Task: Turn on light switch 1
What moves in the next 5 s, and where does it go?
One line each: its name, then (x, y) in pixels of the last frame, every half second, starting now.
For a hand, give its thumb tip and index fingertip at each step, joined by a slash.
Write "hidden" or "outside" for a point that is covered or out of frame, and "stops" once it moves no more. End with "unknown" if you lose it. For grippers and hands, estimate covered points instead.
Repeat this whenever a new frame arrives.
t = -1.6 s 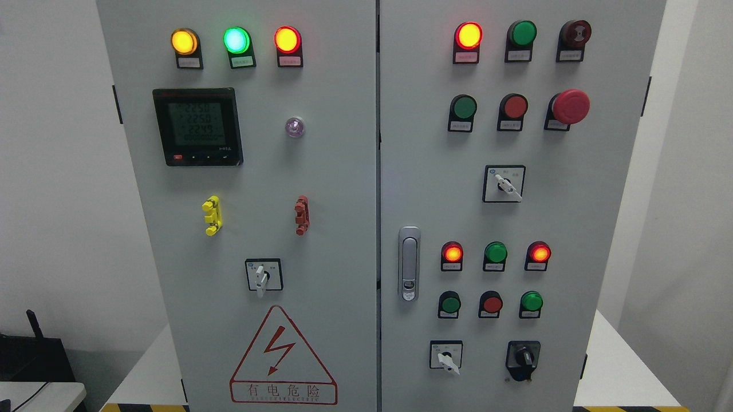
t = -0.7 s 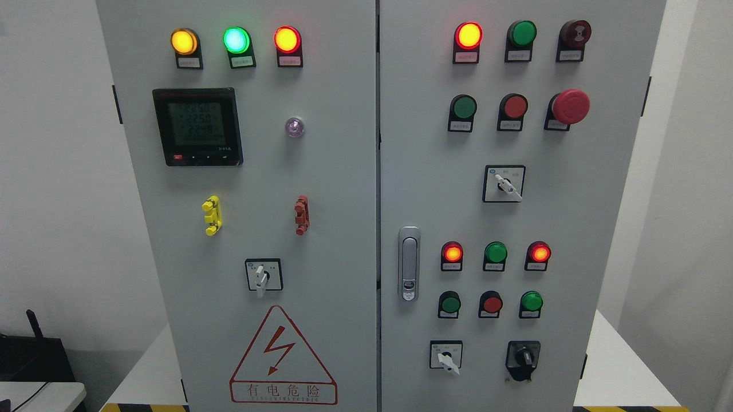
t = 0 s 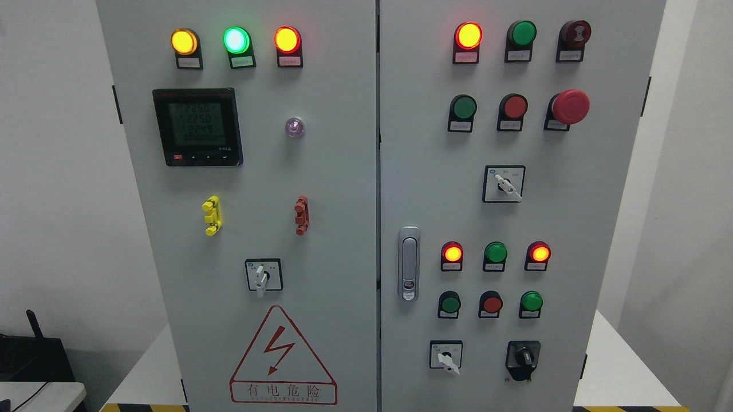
dark grey robot hand: outside outside outside outside outside outside outside outside outside (221, 389)/(202, 395) (241, 369)/(222, 375)

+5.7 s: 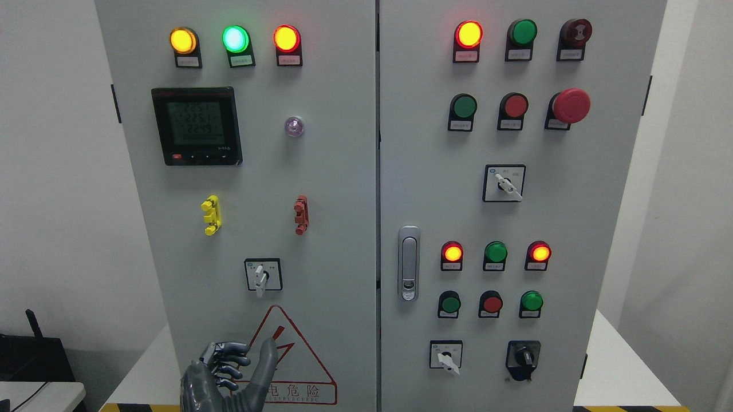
dark grey robot hand: (270, 340)/(249, 348) (275, 323)/(253, 331) (279, 307)/(255, 315) (276, 296)/(253, 304) (272, 288)/(249, 297) (269, 282)/(248, 292) (269, 278)/(249, 288) (272, 276)/(254, 289) stops

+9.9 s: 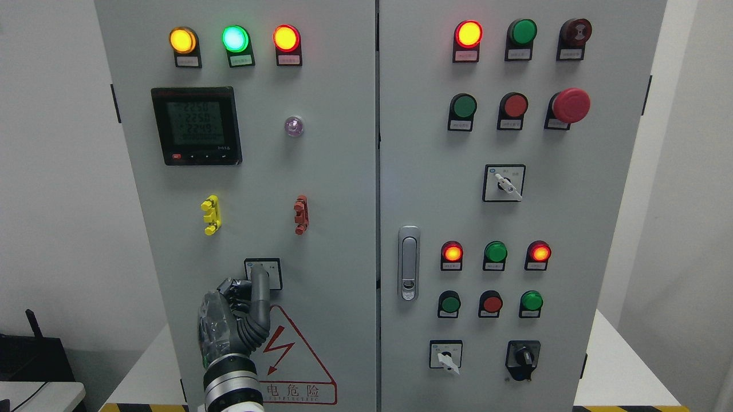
dark grey robot hand: (259, 268)/(255, 285) (255, 267)/(258, 284) (252, 265)/(258, 283) (252, 265)/(258, 283) (254, 265)/(257, 284) (255, 265)/(254, 285) (257, 270)/(249, 292) (253, 287)/(244, 309) (234, 351)/(223, 359) outside outside

